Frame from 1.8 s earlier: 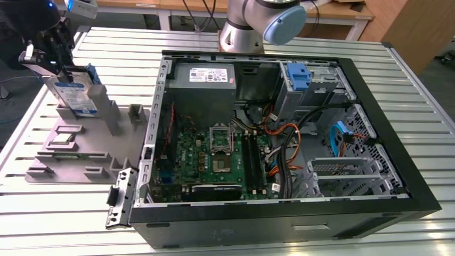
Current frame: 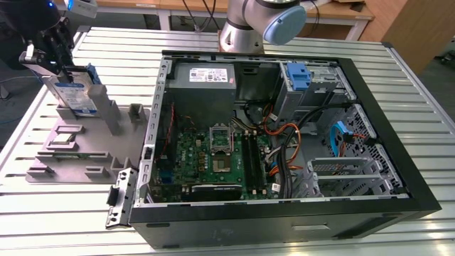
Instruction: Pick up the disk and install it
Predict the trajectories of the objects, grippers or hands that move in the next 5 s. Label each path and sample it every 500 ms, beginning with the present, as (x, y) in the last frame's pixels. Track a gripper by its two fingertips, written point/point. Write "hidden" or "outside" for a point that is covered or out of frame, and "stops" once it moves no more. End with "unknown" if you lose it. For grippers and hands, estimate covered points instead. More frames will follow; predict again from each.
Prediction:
hard disk in blue caddy: (77, 92) (76, 90) (74, 88) (70, 82) (68, 78) (67, 76) (67, 76) (67, 76) (67, 76) (65, 73) (62, 68)
gripper: (71, 73)/(67, 81) (71, 71)/(66, 80) (68, 67)/(64, 76) (65, 61)/(60, 70) (61, 55)/(56, 64) (61, 55)/(56, 63) (61, 54)/(56, 63) (61, 54)/(56, 63) (61, 54)/(56, 63) (59, 52)/(54, 60) (56, 46)/(50, 55)

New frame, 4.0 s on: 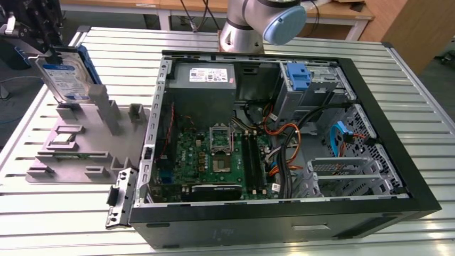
hard disk in blue caddy: (67, 76) (65, 73) (62, 68) (58, 61) (55, 54) (51, 47) (48, 42) (47, 39) (45, 36) (44, 34) (43, 31)
gripper: (61, 54)/(56, 63) (59, 52)/(54, 60) (56, 46)/(50, 55) (52, 39)/(46, 48) (47, 30)/(40, 38) (41, 20)/(34, 29) (37, 12)/(30, 21) (34, 7)/(26, 15) (32, 3)/(24, 12) stops

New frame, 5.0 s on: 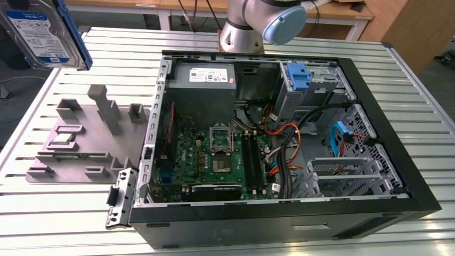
hard disk in blue caddy: (43, 31) (42, 30) (41, 30) (41, 29) (40, 28) (39, 26) (38, 25) (38, 24) (37, 22) stops
gripper: (30, 1)/(22, 9) outside/(22, 8) outside/(22, 8) outside/(21, 7) outside/(19, 4) outside/(17, 1) outside outside outside outside outside

